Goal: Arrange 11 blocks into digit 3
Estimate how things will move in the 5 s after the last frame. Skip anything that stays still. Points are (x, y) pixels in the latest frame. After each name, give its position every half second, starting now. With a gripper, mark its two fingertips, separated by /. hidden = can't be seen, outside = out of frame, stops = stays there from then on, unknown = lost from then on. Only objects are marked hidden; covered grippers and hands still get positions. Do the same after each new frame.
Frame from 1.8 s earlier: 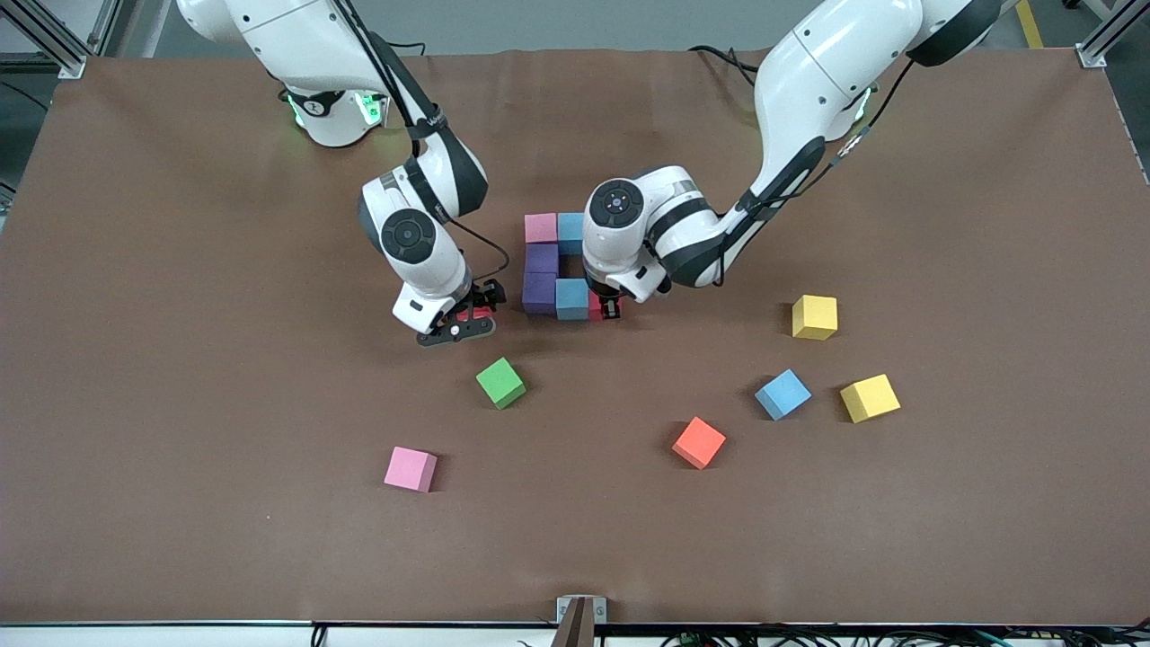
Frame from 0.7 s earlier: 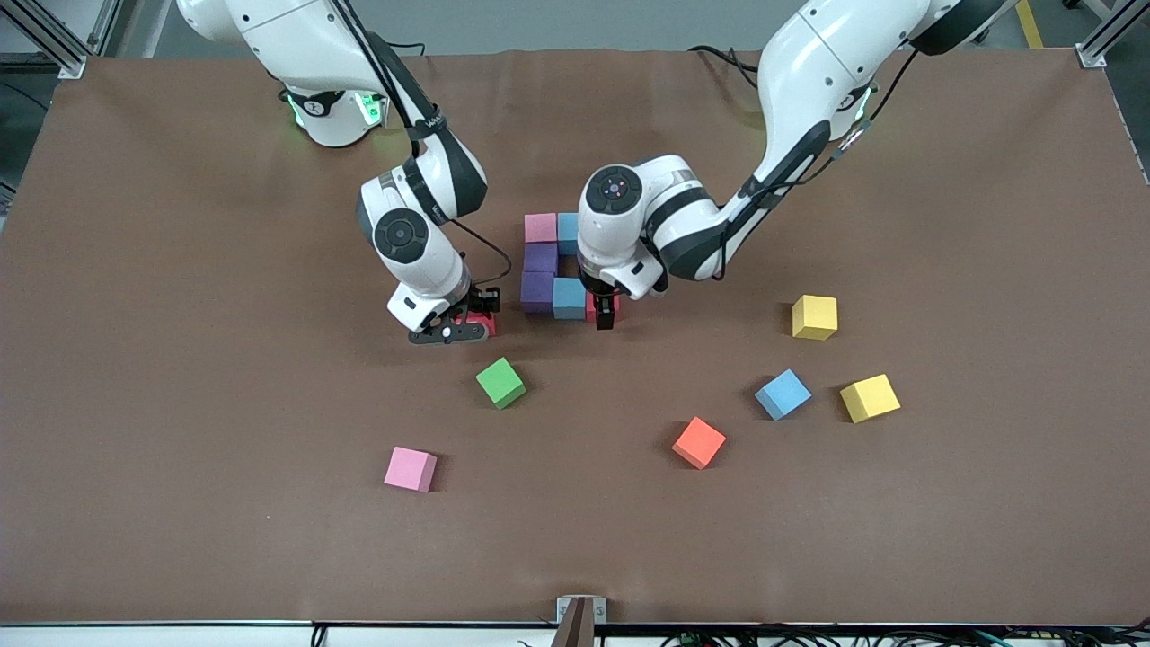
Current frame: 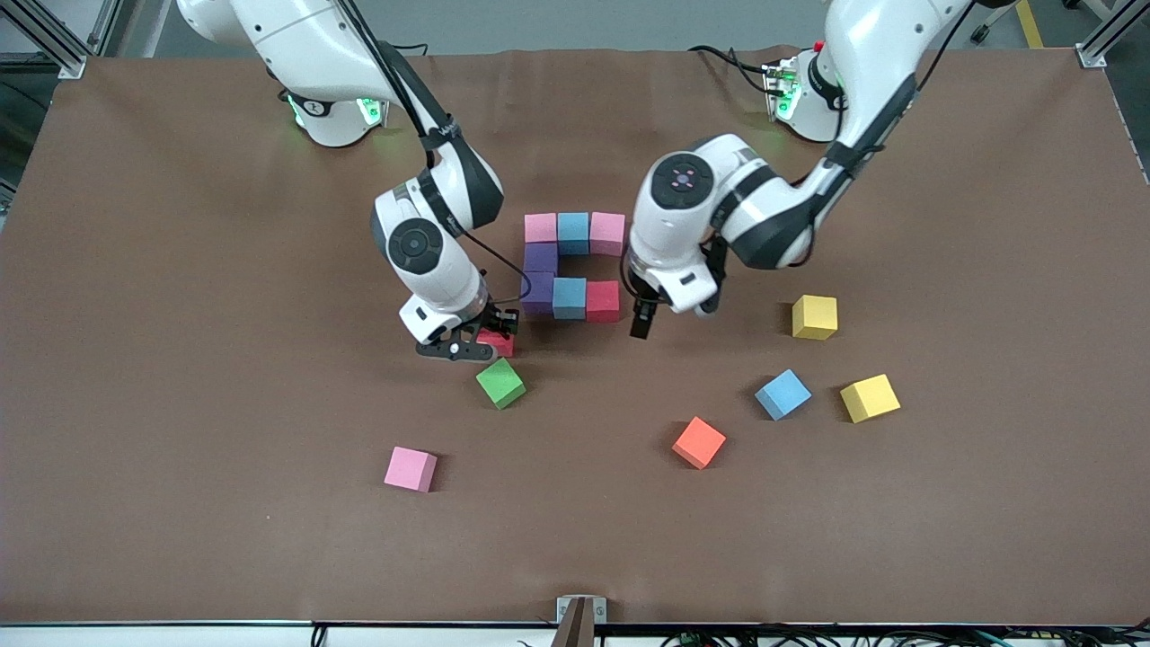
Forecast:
red block: (496, 340) (519, 366) (526, 367) (530, 349) (535, 341) (535, 338) (536, 335) stops
green block: (501, 383) (500, 399) stops
robot's left gripper: (637, 331)/(647, 285) (694, 372)/(720, 330) (749, 402)/(779, 362) (770, 416)/(797, 377) (767, 405)/(798, 371) (766, 400)/(800, 369) (770, 402)/(805, 372) (769, 406)/(802, 376) (774, 403)/(795, 384) (781, 412)/(803, 392) (781, 412)/(803, 392)
robot's right gripper: (478, 333)/(505, 334) (504, 360)/(531, 363) (510, 361)/(537, 365) (515, 341)/(542, 344) (521, 335)/(549, 337) stops

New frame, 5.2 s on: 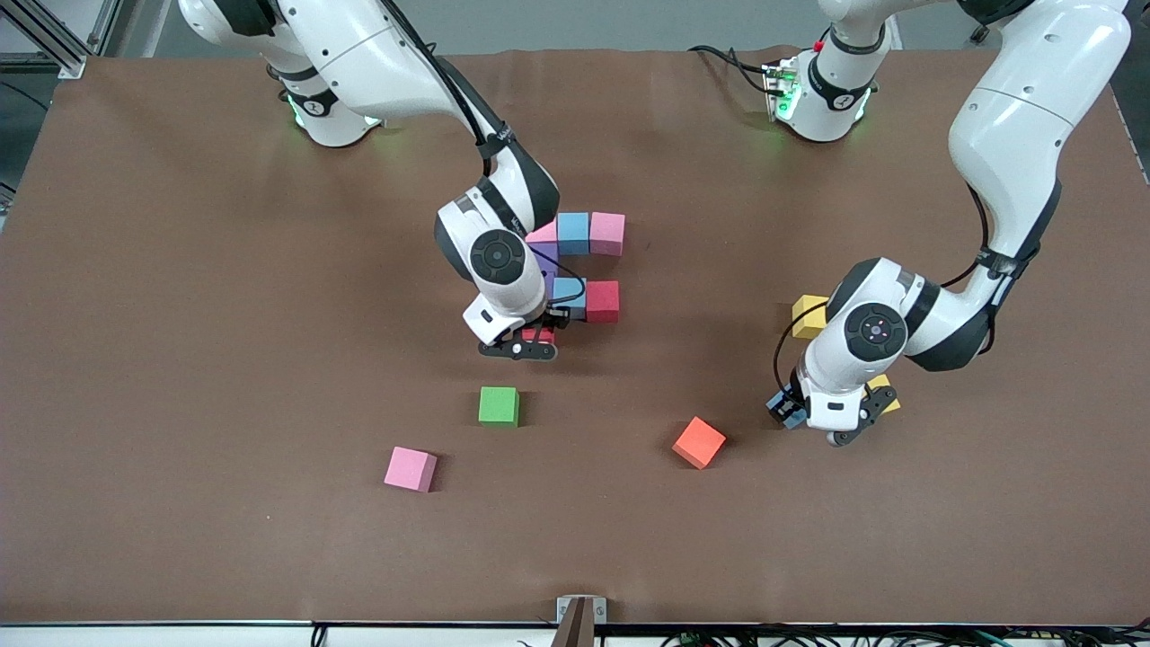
robot's right gripper: (522, 326)/(550, 327) (523, 323)/(551, 325) (524, 321)/(551, 323) (524, 320)/(551, 322) (514, 317)/(553, 319) (514, 321)/(560, 325) (515, 336)/(563, 340) (493, 362)/(542, 369) (472, 400)/(521, 406) (471, 414)/(519, 418) (481, 416)/(511, 419)

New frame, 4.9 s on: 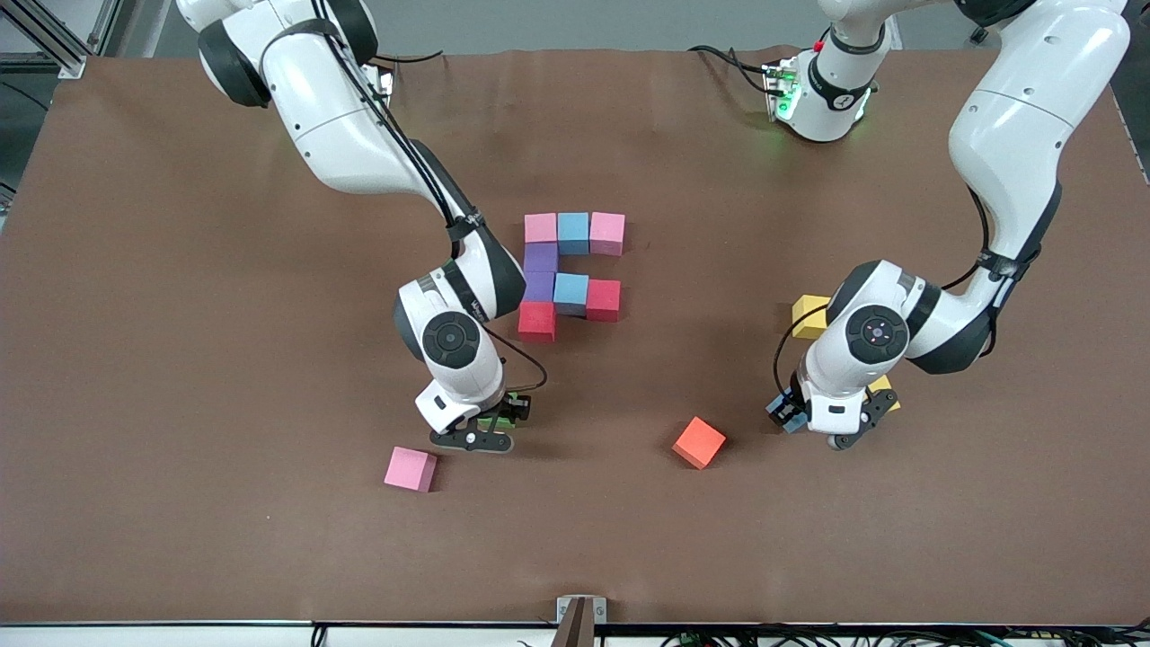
green block: (498, 412) (509, 401) (525, 377) (528, 367) (531, 363) (532, 360) stops
blue block: (792, 408) (792, 408) (792, 408) (791, 408) (791, 408) (791, 408) (791, 408) (791, 408) (789, 408) (766, 403) (720, 383)
robot's left gripper: (781, 416)/(803, 396) (781, 416)/(803, 396) (781, 416)/(803, 396) (781, 416)/(802, 396) (781, 416)/(802, 396) (780, 416)/(802, 395) (780, 416)/(802, 395) (780, 416)/(802, 395) (780, 417)/(801, 397) (755, 413)/(773, 388) (714, 388)/(727, 359)
robot's right gripper: (480, 416)/(512, 419) (496, 406)/(525, 409) (507, 380)/(536, 383) (512, 372)/(541, 374) (515, 371)/(544, 373) (517, 368)/(546, 369) stops

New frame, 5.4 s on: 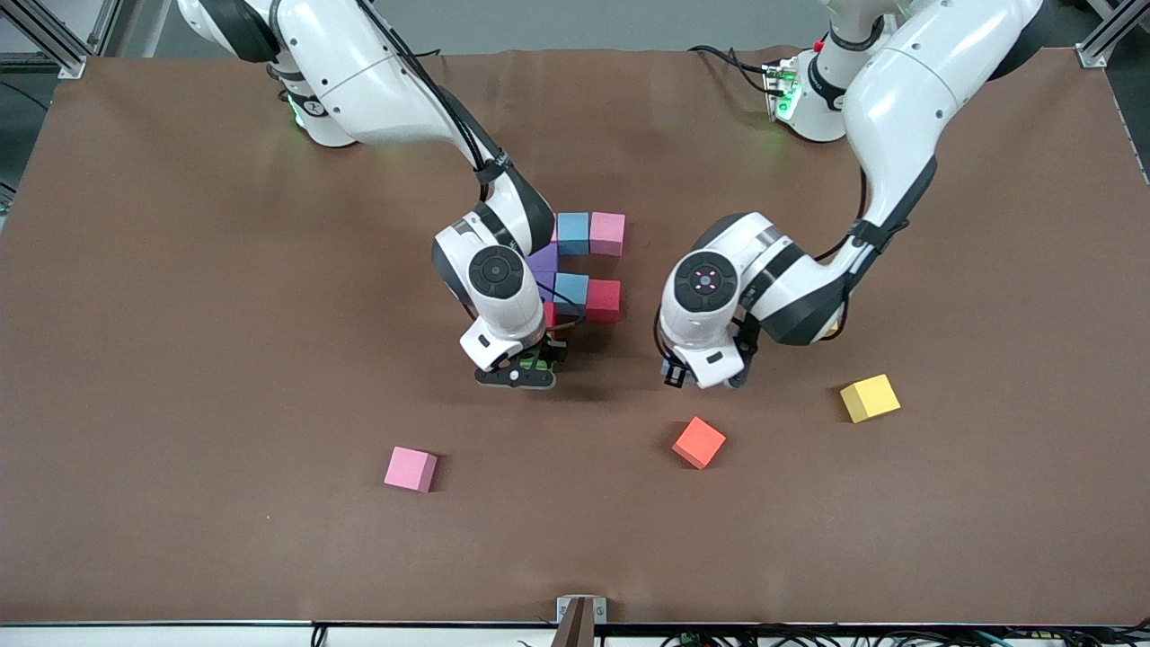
blue block: (681, 367) (666, 369) (665, 373) (643, 378) (615, 376) (592, 369) (583, 365) (575, 362) stops
robot's left gripper: (676, 374)/(685, 344) (662, 381)/(668, 351) (661, 387)/(666, 356) (640, 391)/(641, 360) (610, 391)/(610, 361) (586, 384)/(587, 355) (577, 378)/(578, 350) (568, 374)/(570, 346) (566, 375)/(567, 347) (563, 383)/(564, 342) (565, 387)/(565, 342)
robot's right gripper: (520, 362)/(547, 364) (519, 362)/(548, 364) (507, 359)/(554, 361) (502, 359)/(549, 363) (431, 372)/(483, 379) (280, 384)/(337, 393) (155, 356)/(221, 355) (76, 320)/(149, 320) (40, 320)/(116, 317) (62, 320)/(132, 316) (59, 314)/(129, 309)

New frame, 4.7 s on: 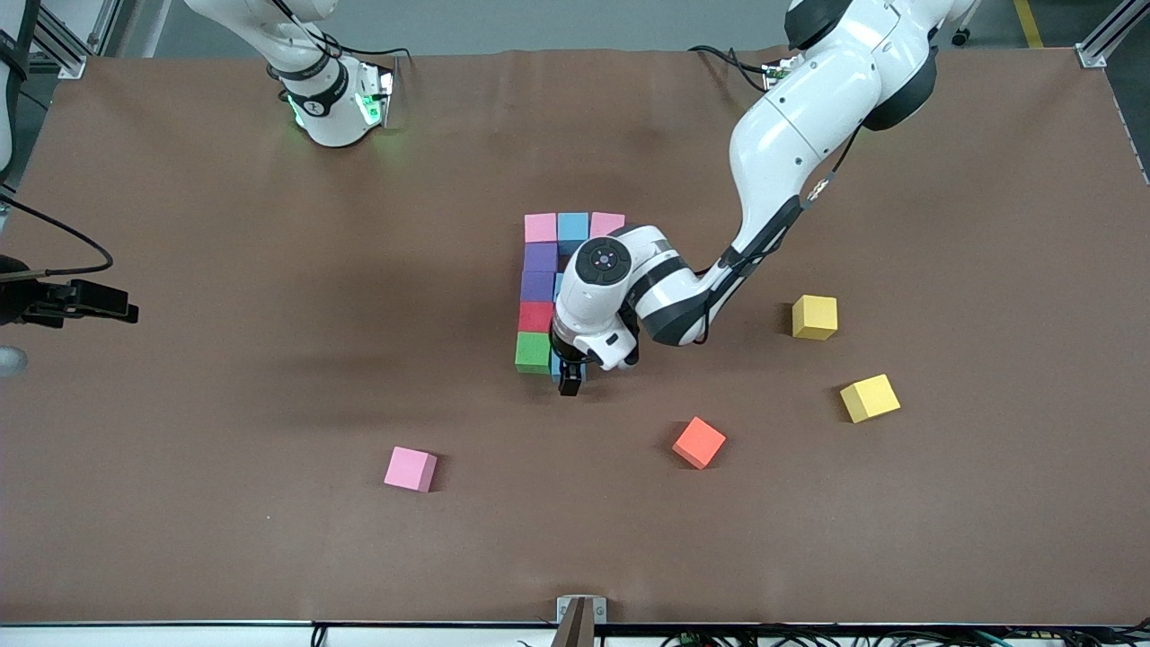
orange block: (699, 442) (699, 442) (699, 442) (699, 442) (699, 442) (699, 442) (699, 442) (697, 441) (694, 439) (655, 406) (619, 371)
robot's left gripper: (563, 388)/(563, 344) (570, 381)/(570, 336) (645, 397)/(649, 349) (696, 426)/(708, 378) (692, 443)/(712, 399) (691, 457)/(713, 414) (688, 465)/(708, 423) (692, 463)/(708, 429) (694, 459)/(703, 432) (657, 422)/(657, 395) (618, 384)/(615, 357)
robot's right gripper: (64, 320)/(133, 316) (65, 313)/(136, 307) (66, 313)/(139, 306) (55, 306)/(129, 300) (39, 281)/(114, 275) (35, 277)/(111, 273) (28, 250)/(105, 247) (28, 219)/(104, 215) (21, 207)/(98, 203) stops

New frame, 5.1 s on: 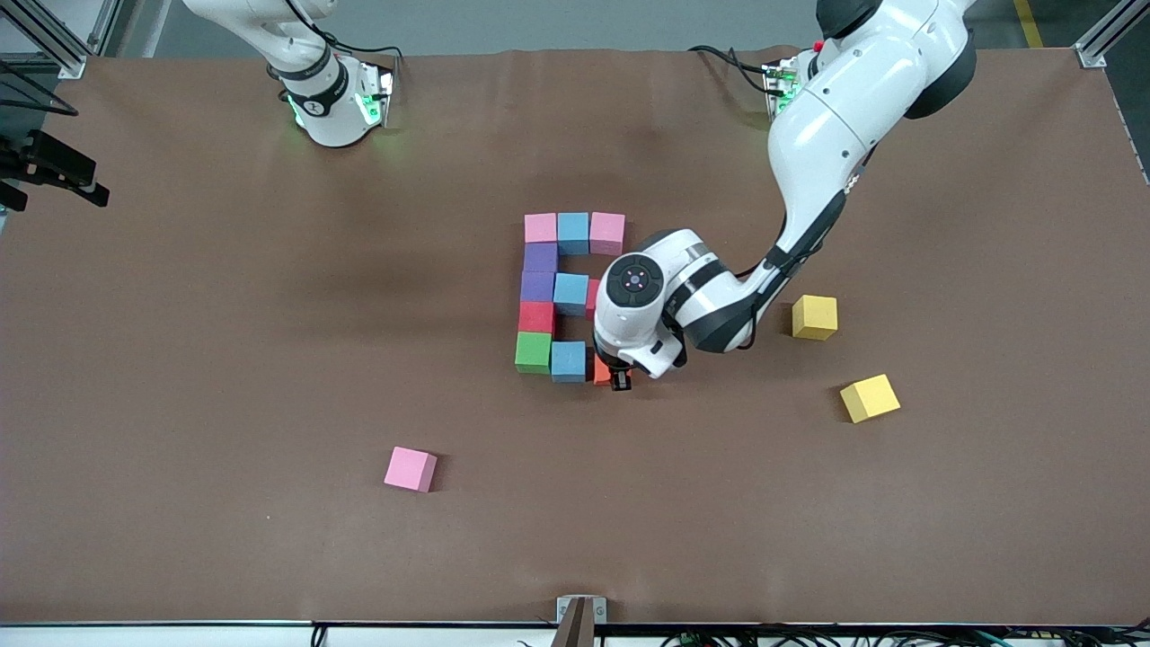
robot's left gripper: (614, 380)/(611, 354) (608, 376)/(605, 350) (608, 375)/(604, 349) (606, 374)/(602, 349) (606, 374)/(602, 348) (605, 374)/(601, 348) (601, 371)/(597, 346) (602, 378)/(597, 342) (604, 391)/(599, 346) (620, 381)/(622, 333) (687, 386)/(712, 341)

